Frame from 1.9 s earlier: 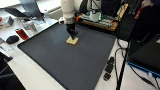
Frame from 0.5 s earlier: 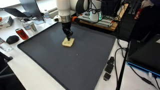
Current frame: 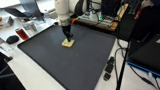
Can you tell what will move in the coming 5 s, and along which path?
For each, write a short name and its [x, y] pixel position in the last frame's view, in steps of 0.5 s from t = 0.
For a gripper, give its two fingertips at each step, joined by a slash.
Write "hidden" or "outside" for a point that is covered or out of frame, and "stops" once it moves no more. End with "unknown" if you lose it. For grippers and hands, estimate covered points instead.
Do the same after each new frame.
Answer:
slice of bread: [68, 43] [68, 43] [68, 43] [69, 43] [69, 43] [71, 42] stops
gripper: [68, 39]/[70, 40] [68, 40]/[70, 41] [68, 40]/[70, 41] [68, 40]/[70, 41] [69, 40]/[70, 41] [71, 38]/[72, 39] [71, 35]/[72, 36] [74, 35]/[75, 37] [74, 34]/[75, 35] [73, 34]/[74, 36] [72, 36]/[74, 38]

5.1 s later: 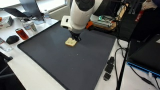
gripper: [73, 37]/[74, 39] [71, 39]/[73, 41] [66, 40]/[67, 42] [63, 40]/[65, 41] [60, 41]/[62, 42] [60, 41]/[62, 41] [61, 39]/[63, 39] [63, 37]/[64, 37] [66, 36]/[67, 35] [68, 34]/[69, 34] [70, 33]/[71, 33]

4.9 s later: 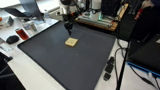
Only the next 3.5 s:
gripper: [69, 33]/[71, 33] [72, 33]/[73, 33] [75, 33]/[76, 34] [77, 34]/[78, 34] [76, 34]/[77, 34] [76, 34]/[77, 34] [76, 33]/[77, 34] [76, 32]/[77, 33]

